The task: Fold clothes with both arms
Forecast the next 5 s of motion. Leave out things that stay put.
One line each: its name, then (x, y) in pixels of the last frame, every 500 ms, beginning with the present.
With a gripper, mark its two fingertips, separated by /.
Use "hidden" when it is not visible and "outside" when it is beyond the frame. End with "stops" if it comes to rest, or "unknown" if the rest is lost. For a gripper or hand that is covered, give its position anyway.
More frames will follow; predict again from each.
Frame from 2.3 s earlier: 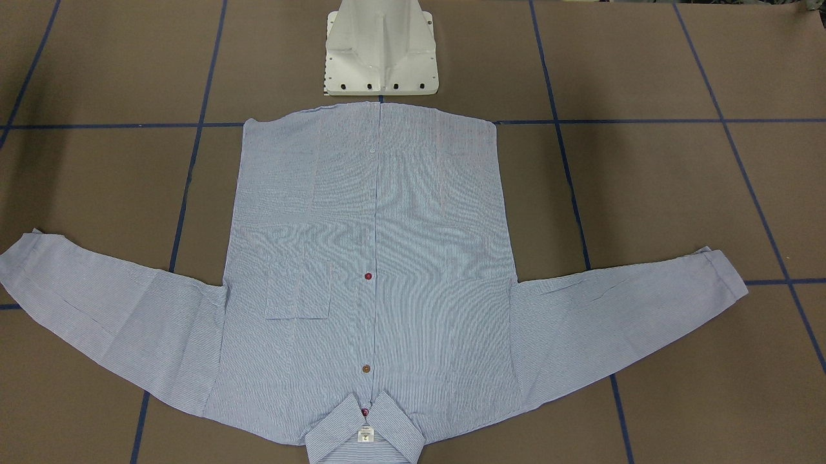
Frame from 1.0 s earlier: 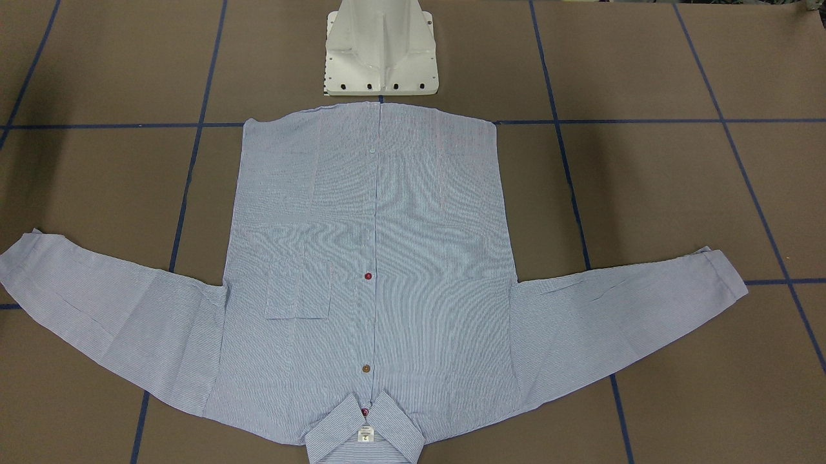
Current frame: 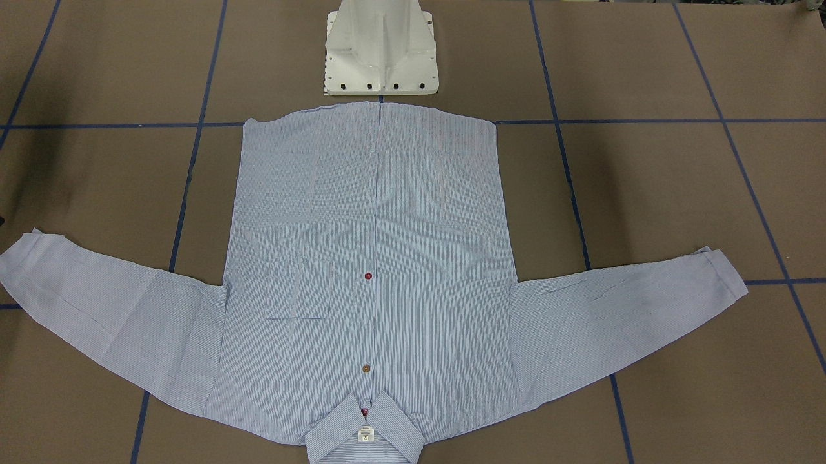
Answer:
light blue striped shirt: (372, 290) (372, 290) (372, 290) (372, 290) (372, 290) (372, 291) (373, 291) (383, 290) (397, 289) (408, 287) (409, 287)
robot's right gripper: outside (28, 231)/outside (43, 230)/(4, 230) (47, 235)/(18, 235) (39, 237)/(29, 237) (32, 235)/(32, 235) (44, 249)/(44, 249) (174, 292)/(174, 292) (337, 300)/(337, 300) (437, 281)/(437, 281) (466, 268)/(463, 269)

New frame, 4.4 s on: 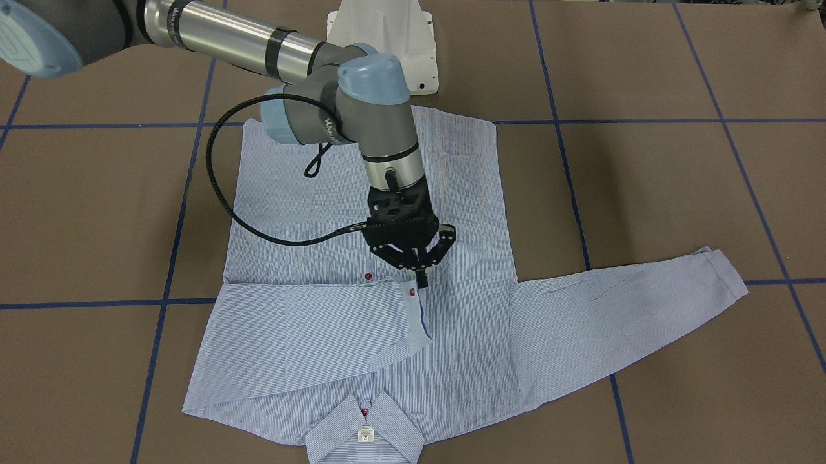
robot's left gripper: outside outside outside outside outside/(792, 248) (769, 260)/(732, 254) (741, 257)/(707, 252) (721, 255)/(692, 250) (704, 254)/(699, 253) (688, 248)/(687, 248) (652, 258)/(651, 258)
robot's right gripper: (422, 286)/(422, 286) (463, 269)/(463, 269) (469, 269)/(438, 272) (373, 301)/(313, 306) (185, 311)/(116, 325) (126, 300)/(57, 315) (125, 297)/(56, 313) stops

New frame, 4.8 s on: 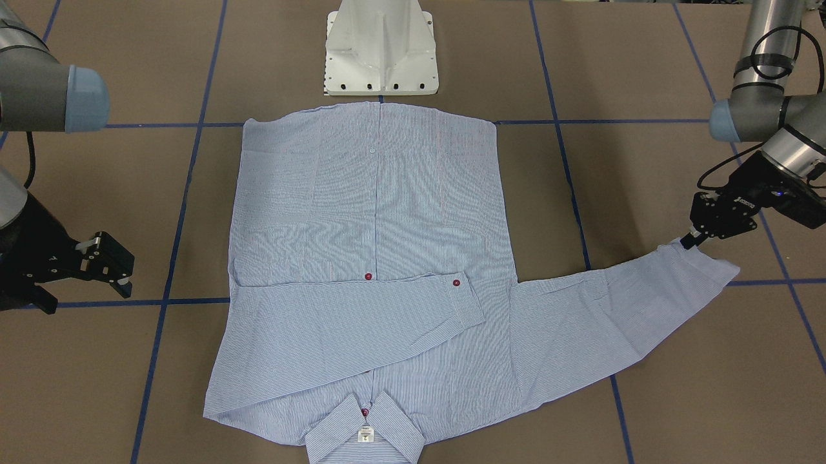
light blue striped shirt: (409, 287) (393, 285) (378, 282) (375, 281) stops
robot's left gripper: (675, 250)/(674, 250) (584, 261)/(583, 261) (453, 264)/(452, 264) (362, 264)/(361, 264) (334, 258)/(332, 257) (356, 249)/(315, 236) (454, 234)/(407, 214) (528, 201)/(484, 181) (519, 142)/(481, 129) (508, 128)/(472, 121) (508, 132)/(474, 128)
robot's right gripper: (128, 293)/(58, 308) (128, 292)/(59, 307) (130, 290)/(60, 304) (132, 286)/(62, 301) (138, 285)/(70, 299) (154, 280)/(88, 294) (233, 241)/(174, 248) (280, 154)/(232, 157) (279, 118)/(235, 122) (268, 116)/(226, 122) (269, 117)/(226, 122)

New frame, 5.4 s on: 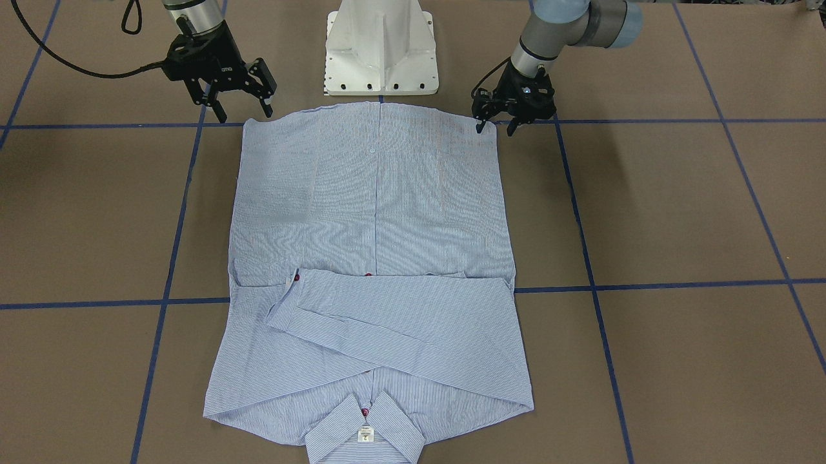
robot's left gripper: (508, 135)/(478, 132) (502, 131)/(477, 128) (498, 128)/(476, 126) (497, 128)/(476, 126) (494, 128)/(474, 126) (493, 129)/(474, 126) (483, 127)/(481, 127) (480, 125)/(479, 125) stops
robot's right gripper: (269, 117)/(227, 122) (270, 116)/(228, 121) (271, 116)/(229, 121) (271, 116)/(229, 121) (271, 115)/(229, 121) (272, 115)/(230, 120) (272, 114)/(230, 120) (269, 117)/(227, 121) (266, 120)/(229, 124) (268, 118)/(239, 122) (266, 122)/(243, 125)

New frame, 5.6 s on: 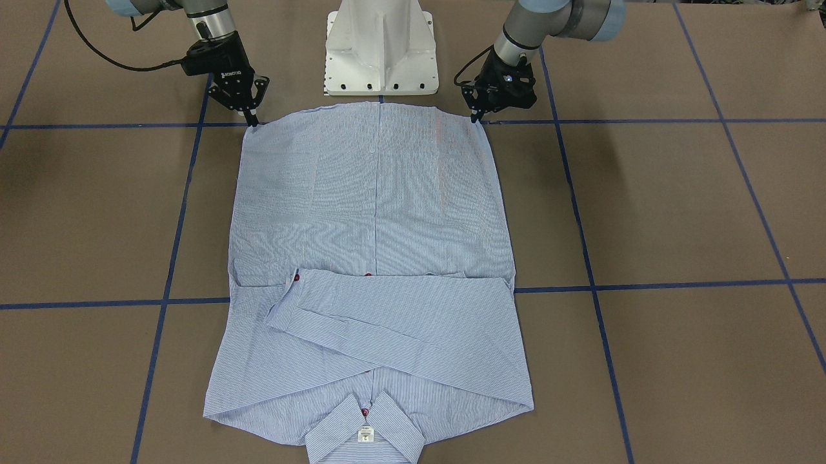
light blue striped shirt: (370, 280) (375, 259) (386, 207) (391, 219) (395, 249) (398, 269) stops
robot's left gripper: (473, 121)/(473, 121) (470, 81)/(469, 81) (480, 10)/(479, 10) (487, 87)/(486, 87) (516, 167)/(515, 167) (527, 211)/(527, 211) (531, 238)/(531, 238) (537, 253)/(537, 253) (539, 277)/(538, 277) (550, 285)/(549, 285) (552, 286)/(550, 286)
robot's right gripper: (254, 127)/(254, 127) (257, 101)/(256, 101) (249, 65)/(249, 66) (250, 115)/(250, 115) (282, 187)/(281, 187) (269, 239)/(268, 239) (258, 260)/(257, 260) (244, 282)/(244, 282) (250, 315)/(250, 315) stops

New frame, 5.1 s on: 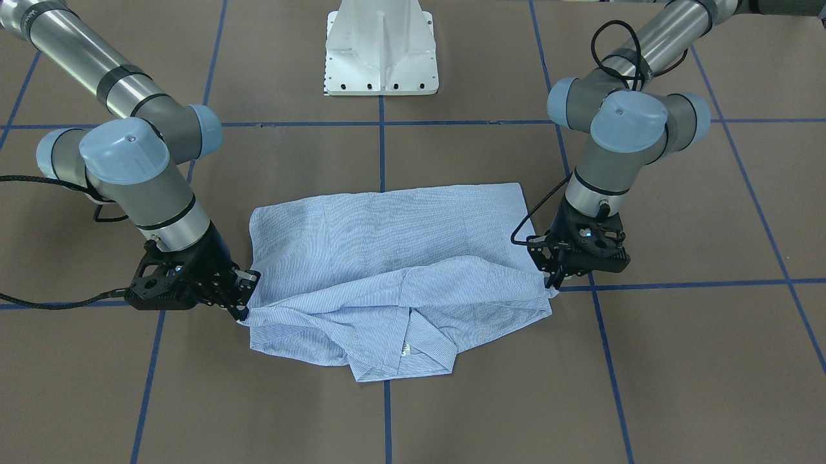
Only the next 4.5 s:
light blue striped shirt: (396, 275) (396, 275) (396, 275) (396, 275) (396, 275) (396, 275) (396, 275) (400, 276) (431, 287) (454, 312)
robot's left gripper: (553, 286)/(549, 285) (574, 275)/(533, 264) (543, 225)/(499, 215) (525, 200)/(485, 193) (528, 195)/(489, 190) (520, 193)/(489, 189) (510, 193)/(496, 192) (512, 198)/(511, 198) (574, 248)/(573, 248) (606, 329)/(605, 329)
robot's right gripper: (245, 317)/(244, 317) (247, 317)/(215, 317) (238, 312)/(187, 316) (236, 312)/(186, 317) (238, 311)/(188, 315) stops

